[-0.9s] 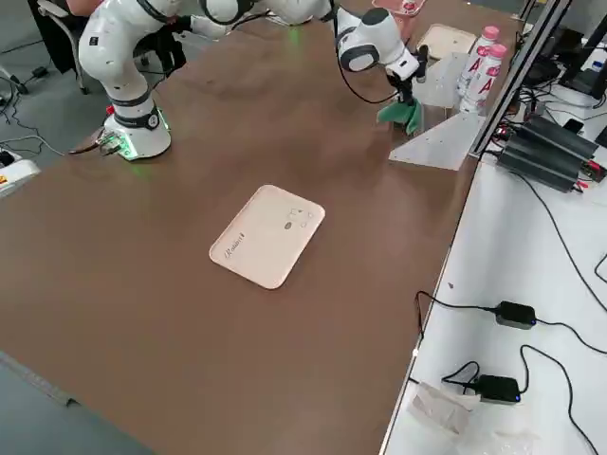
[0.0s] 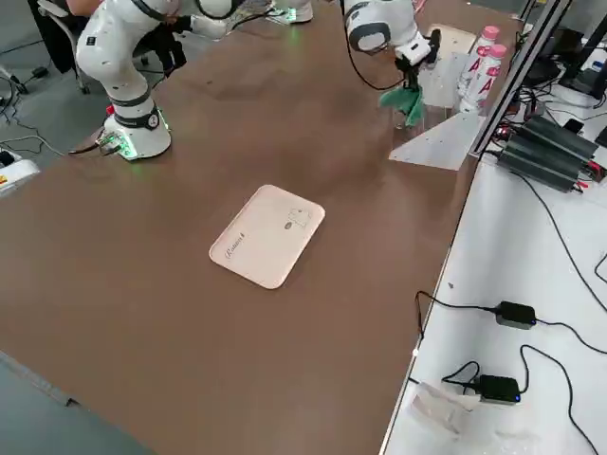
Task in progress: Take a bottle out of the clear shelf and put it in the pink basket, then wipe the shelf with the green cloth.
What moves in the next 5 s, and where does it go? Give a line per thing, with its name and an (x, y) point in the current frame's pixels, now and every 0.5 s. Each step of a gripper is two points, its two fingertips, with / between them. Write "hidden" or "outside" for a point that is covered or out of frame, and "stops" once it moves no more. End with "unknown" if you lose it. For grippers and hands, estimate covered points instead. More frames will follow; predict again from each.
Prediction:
green cloth: (404, 103) (375, 124) (346, 144) (318, 165) (285, 191) (263, 214) (249, 234) (244, 246) (246, 253) (248, 256) (249, 257)
robot's right gripper: (415, 91)/(416, 90) (398, 87)/(398, 86) (365, 101)/(365, 100) (329, 151)/(329, 150) (299, 176)/(299, 175) (266, 201)/(266, 199) (261, 223)/(261, 221) (251, 241)/(251, 240) (252, 252)/(251, 249) (255, 264)/(249, 238) (269, 255)/(261, 220)

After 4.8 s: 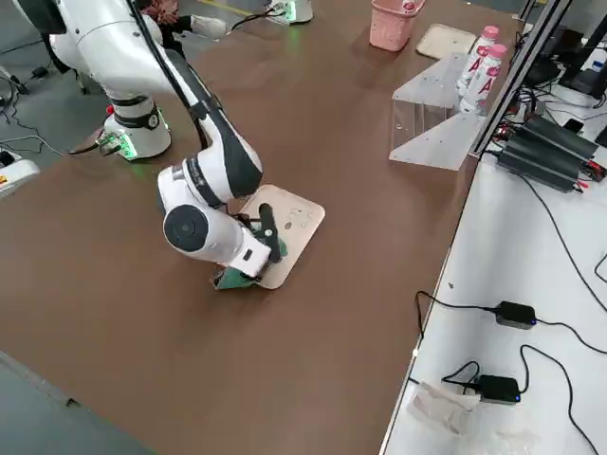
robot's right gripper: (260, 266)/(253, 232) (287, 231)/(279, 197) (317, 171)/(318, 138) (315, 75)/(328, 47) (308, 57)/(325, 33) (301, 61)/(320, 39) (301, 78)/(319, 58) (300, 78)/(318, 58) (302, 76)/(320, 56) stops

